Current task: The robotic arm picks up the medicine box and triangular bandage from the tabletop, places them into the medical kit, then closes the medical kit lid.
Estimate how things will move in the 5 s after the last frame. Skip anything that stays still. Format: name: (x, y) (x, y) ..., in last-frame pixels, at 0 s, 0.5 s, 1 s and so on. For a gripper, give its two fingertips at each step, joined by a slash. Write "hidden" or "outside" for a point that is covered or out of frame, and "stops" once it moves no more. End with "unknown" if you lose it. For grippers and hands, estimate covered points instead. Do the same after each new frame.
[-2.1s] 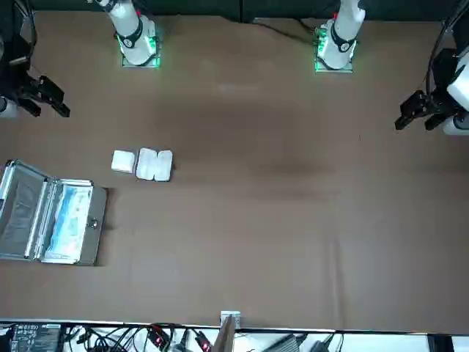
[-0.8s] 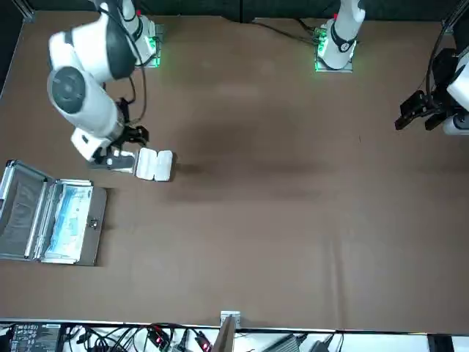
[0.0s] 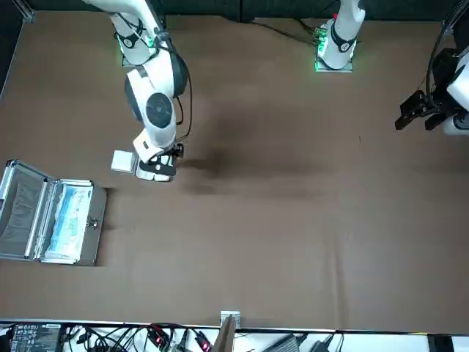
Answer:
white hinged medicine box: (155, 165) (155, 165) (155, 165) (154, 163) (156, 166) (136, 170) (105, 174) (60, 182) (40, 187) (36, 191) (34, 191)
left gripper: (177, 158)/(155, 157) (176, 163)/(157, 157) (171, 165)/(159, 160) (168, 164)/(161, 161) (166, 167)/(160, 164) (145, 171)/(139, 167) (113, 174)/(109, 170) (72, 177)/(70, 172) (54, 182)/(53, 177) (50, 189)/(50, 184) (49, 190)/(49, 186)

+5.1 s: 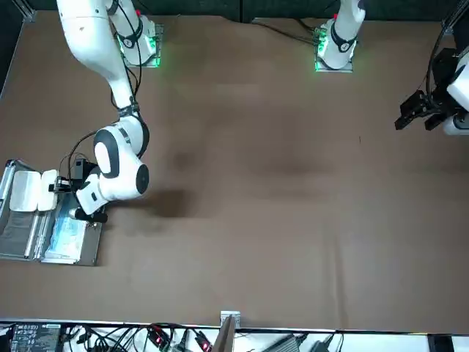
white hinged medicine box: (34, 191) (39, 194) (45, 197) (48, 197) (48, 198) (48, 198) (53, 199) (58, 200) (61, 201) (63, 202) (65, 203)
left gripper: (49, 190)/(49, 186) (54, 194)/(55, 189) (59, 197)/(59, 192) (59, 197)/(59, 193) (58, 198)/(58, 193) (57, 198)/(58, 194) (61, 199)/(61, 195) (67, 202)/(64, 197) (72, 203)/(64, 196) (77, 204)/(64, 196) (82, 200)/(63, 191)

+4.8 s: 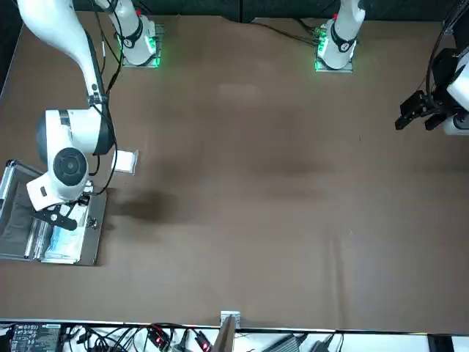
white wrapped triangular bandage: (124, 161) (124, 161) (124, 161) hidden (124, 161) (124, 161) (125, 162) (128, 176) (114, 192) (87, 215) (60, 241)
left gripper: (80, 205)/(64, 196) (96, 189)/(74, 181) (127, 174)/(105, 168) (137, 171)/(118, 163) (136, 170)/(119, 163) (132, 169)/(125, 165) (132, 169)/(126, 166) (129, 179)/(124, 176) (113, 192)/(108, 189) (86, 214)/(80, 210) (59, 237)/(53, 234)

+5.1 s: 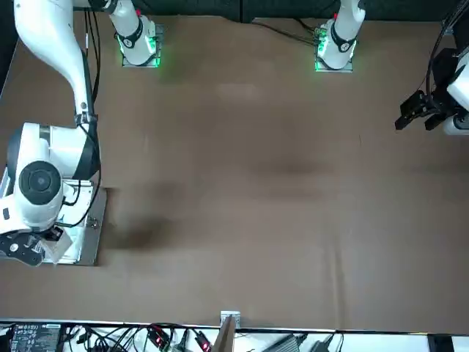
white wrapped triangular bandage: (56, 246) (45, 242) (43, 237) (44, 235) (44, 234) (41, 232) (40, 232) (43, 234) (56, 235) stops
left gripper: (54, 241)/(48, 238) (48, 239)/(42, 235) (46, 235)/(40, 232) (46, 232)/(40, 231) (45, 231)/(39, 229) (42, 230)/(37, 228) (42, 230)/(36, 228) (46, 231)/(40, 230) (57, 233)/(51, 231) (59, 235)/(45, 229) (53, 230)/(33, 223)

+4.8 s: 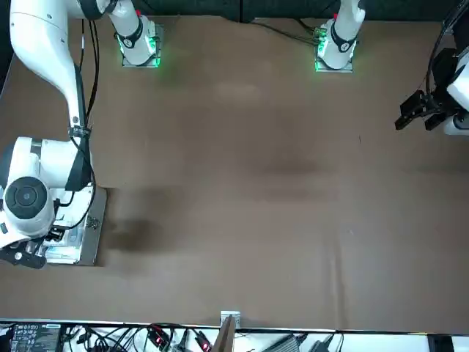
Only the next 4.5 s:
silver medical kit lid: (22, 210) (22, 210) (22, 210) (22, 210) (31, 213) (45, 216) (59, 219) stops
left gripper: (60, 235)/(40, 228) (38, 219)/(18, 212) (11, 205)/(2, 199) outside outside outside (37, 208)/(18, 206) (54, 193)/(33, 195) (68, 175)/(42, 178) (67, 154)/(38, 156)

